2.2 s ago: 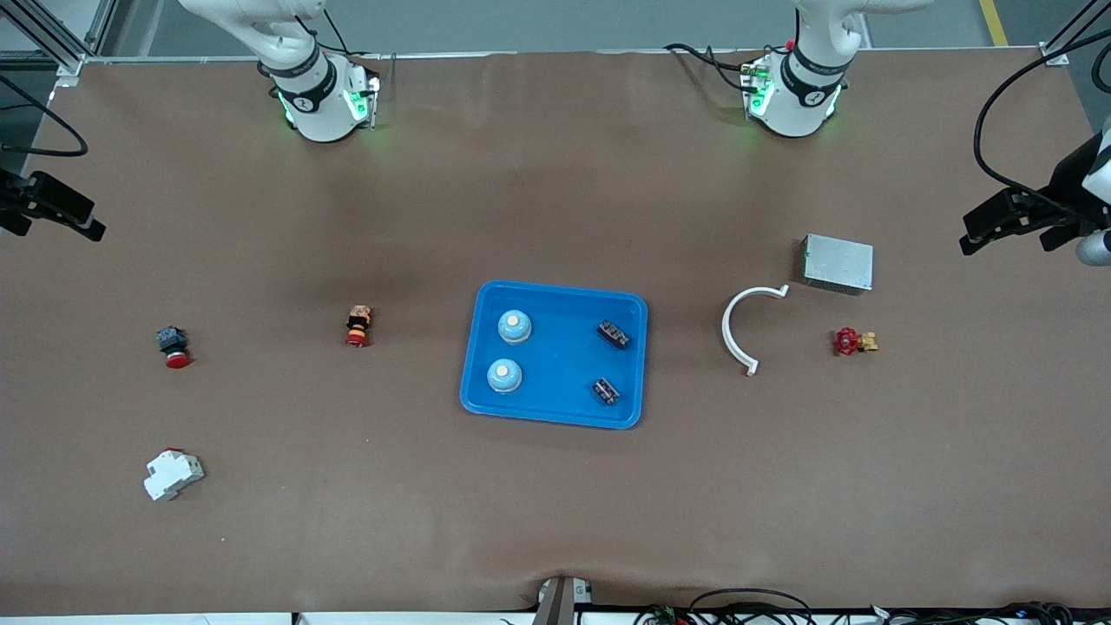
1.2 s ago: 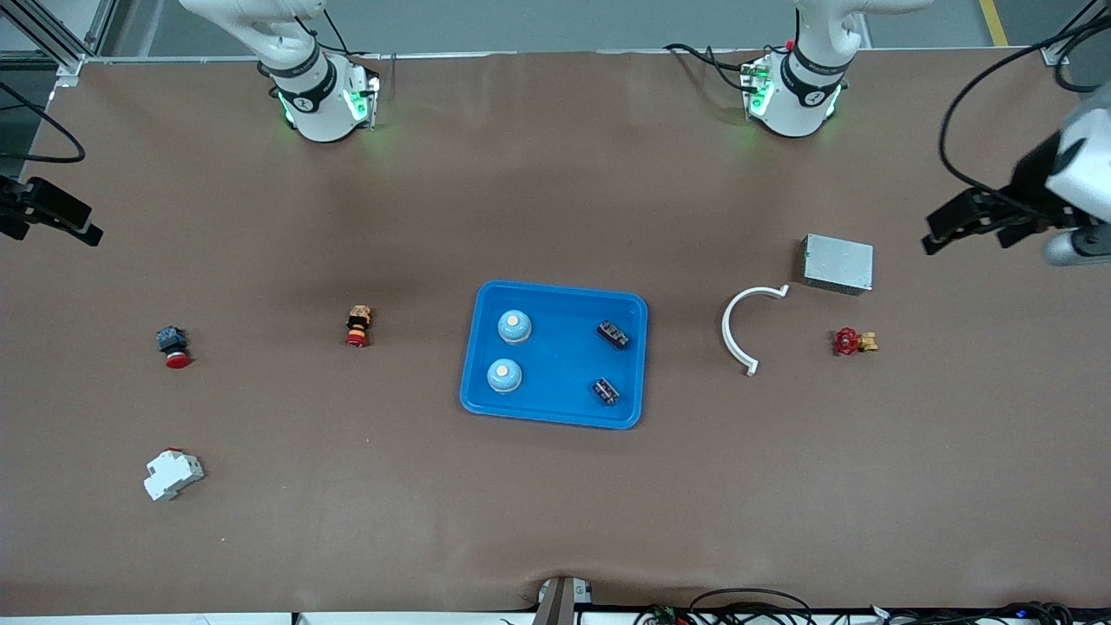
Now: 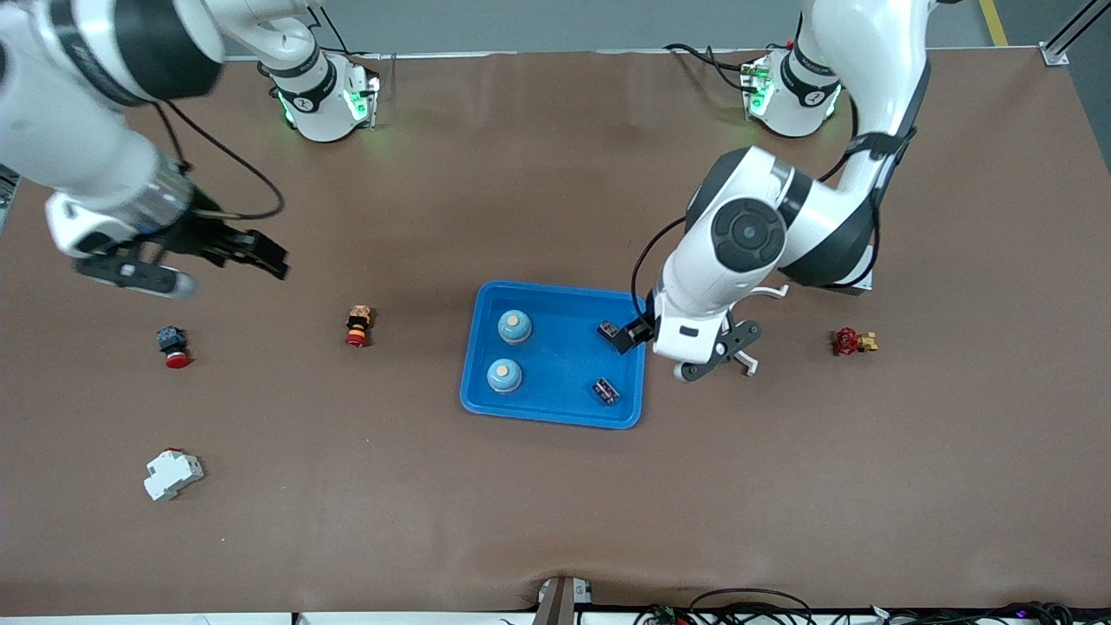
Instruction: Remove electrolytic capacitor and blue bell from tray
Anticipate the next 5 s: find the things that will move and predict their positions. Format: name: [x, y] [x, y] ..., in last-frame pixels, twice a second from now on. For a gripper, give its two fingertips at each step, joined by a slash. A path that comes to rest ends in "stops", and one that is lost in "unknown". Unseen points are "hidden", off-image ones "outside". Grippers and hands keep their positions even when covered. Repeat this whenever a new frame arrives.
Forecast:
light blue bell: [514, 325] [514, 325] [514, 325] [514, 325] [513, 327] [512, 329] [511, 330] [483, 321] [372, 323] [298, 320] [275, 330]
black electrolytic capacitor: [613, 333] [613, 333] [613, 333] hidden [602, 352] [602, 353] [601, 355] [601, 356] [602, 366] [643, 375] [717, 368]
robot's left gripper: [627, 345]/[671, 316] [604, 379]/[638, 345] [604, 387]/[631, 349] [597, 377]/[624, 341] [600, 352]/[627, 318] [604, 348]/[631, 313] [600, 352]/[623, 323] [603, 346]/[614, 330] [604, 354]/[613, 341] [640, 382]/[649, 367] [718, 368]/[732, 355]
robot's right gripper: [227, 261]/[282, 273] [370, 281]/[417, 298] [455, 292]/[498, 310] [480, 306]/[520, 323] [489, 313]/[529, 330] [491, 314]/[530, 330] [498, 320]/[524, 332] [482, 305]/[511, 318] [351, 316]/[384, 322] [272, 317]/[303, 316] [254, 330]/[284, 327]

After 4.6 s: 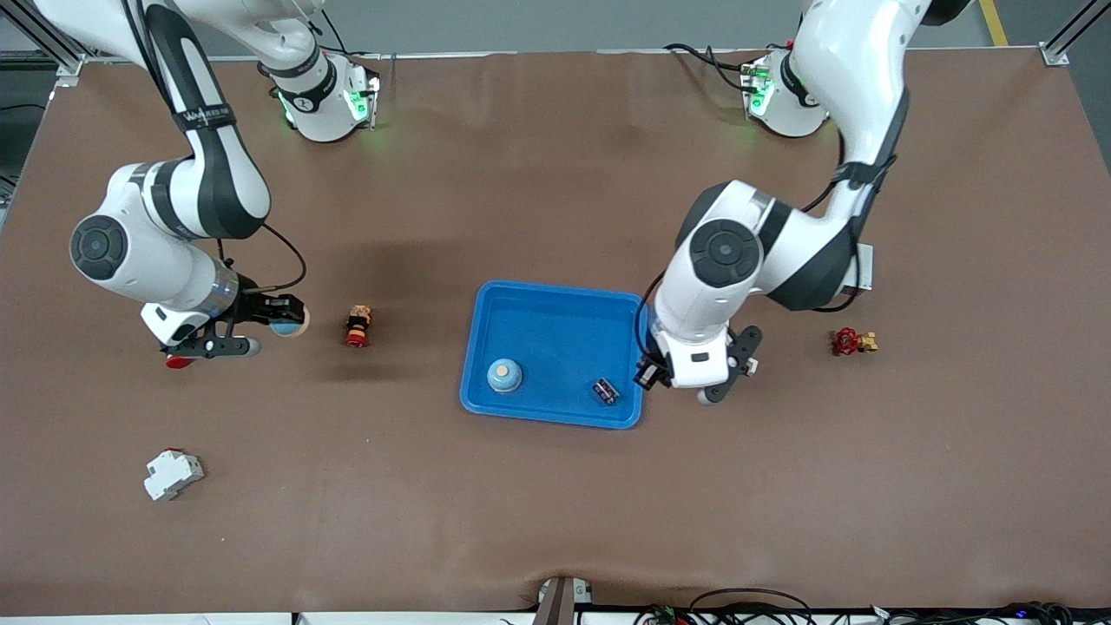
black electrolytic capacitor: [651, 377] [731, 366] [822, 355] [905, 347] [932, 349] [939, 356] [928, 363] [915, 364] [908, 366] stops
robot's left gripper: [651, 378]/[661, 364] [731, 366]/[746, 354] [820, 353]/[838, 345] [896, 344]/[916, 340] [920, 346]/[938, 345] [929, 351]/[947, 351] [915, 360]/[932, 360] [905, 362]/[921, 362] [899, 365]/[915, 364] [897, 365]/[913, 364] [889, 365]/[922, 364]
robot's right gripper: [268, 319]/[299, 318] [255, 332]/[284, 330] [266, 339]/[293, 337] [266, 341]/[294, 339] [256, 343]/[298, 340] [264, 341]/[311, 342] [366, 329]/[412, 344] [456, 348]/[497, 371] [479, 361]/[517, 386] [487, 367]/[524, 391] [495, 372]/[520, 388]

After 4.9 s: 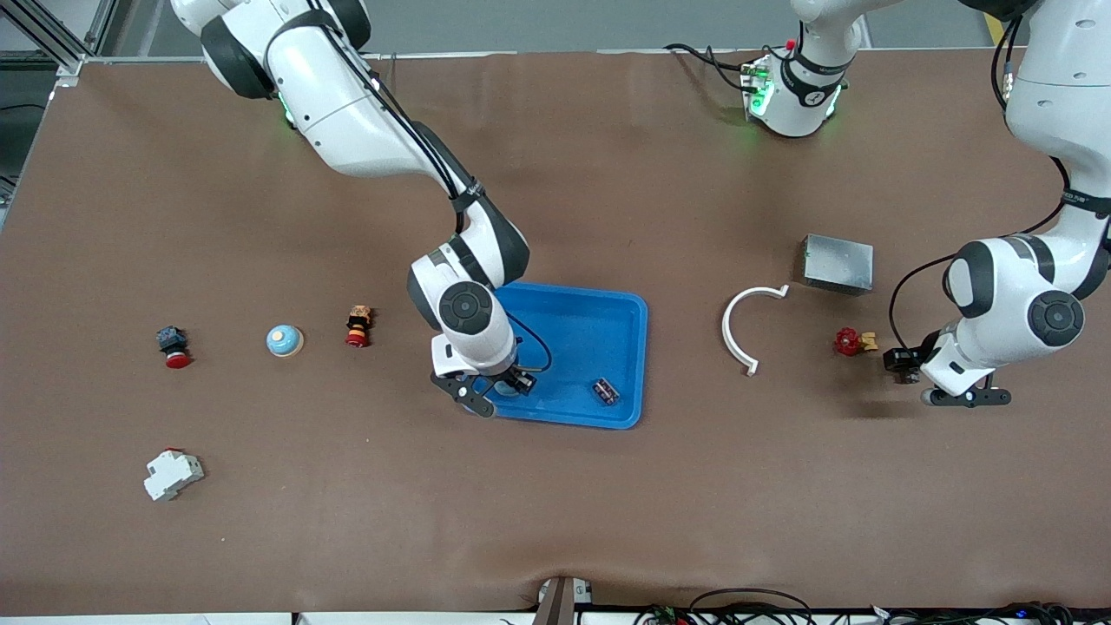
light blue bell: [505, 380] [503, 370] [439, 385] [342, 396] [280, 403] [270, 405] [263, 407] stops
robot's left gripper: [890, 365]/[920, 364] [889, 361]/[936, 359] [876, 354]/[926, 346] [836, 362]/[884, 345] [790, 367]/[835, 343] [736, 380]/[776, 349] [671, 393]/[706, 355] [621, 409]/[647, 368] [603, 404]/[627, 364] stops
robot's right gripper: [495, 372]/[520, 388] [492, 359]/[517, 375] [426, 376]/[456, 389] [304, 403]/[336, 408] [256, 404]/[286, 404] [250, 410]/[280, 407] [238, 410]/[268, 407] [239, 410]/[269, 407] [239, 412]/[269, 408] [242, 412]/[272, 408] [236, 411]/[280, 407]

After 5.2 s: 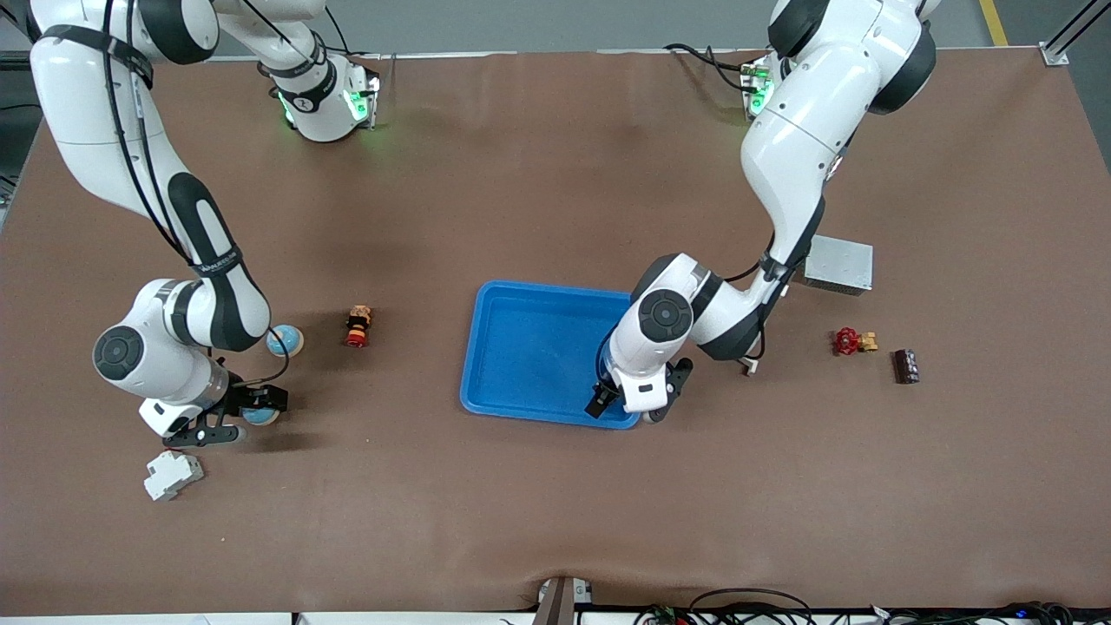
black electrolytic capacitor: [606, 391] [606, 392] [609, 398] [613, 402] [638, 396] [735, 388] [824, 380] [865, 368] [820, 368] [815, 367] [810, 367]
robot's left gripper: [595, 407]/[618, 370] [592, 404]/[615, 368] [603, 397]/[612, 383] [604, 406]/[612, 392] [631, 402]/[640, 387] [735, 387]/[750, 374] [825, 381]/[844, 373] [857, 372]/[876, 369] [810, 372]/[827, 370] stops
robot's right gripper: [236, 411]/[281, 407] [230, 413]/[275, 408] [189, 403]/[240, 396] [138, 358]/[195, 353] [79, 286]/[144, 282] [61, 246]/[129, 246] [55, 240]/[123, 240] [5, 219]/[82, 219] [21, 217]/[94, 219] [25, 209]/[99, 212] [31, 204]/[104, 207]

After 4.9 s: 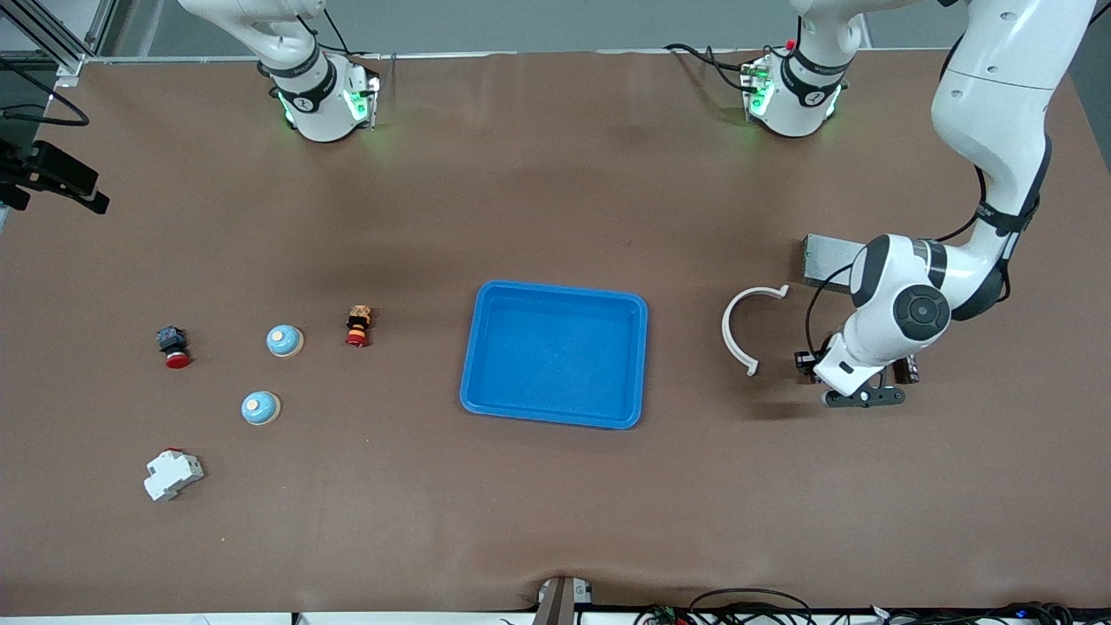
robot's left gripper: [807, 370]/[824, 369] [806, 371]/[822, 370] [802, 374]/[819, 372] [802, 380]/[847, 376] [845, 371]/[897, 363] [906, 354]/[960, 349] [923, 330]/[980, 324] [946, 303]/[1009, 297] [954, 289]/[1019, 284] [956, 286]/[1022, 281] [946, 286]/[1013, 282]

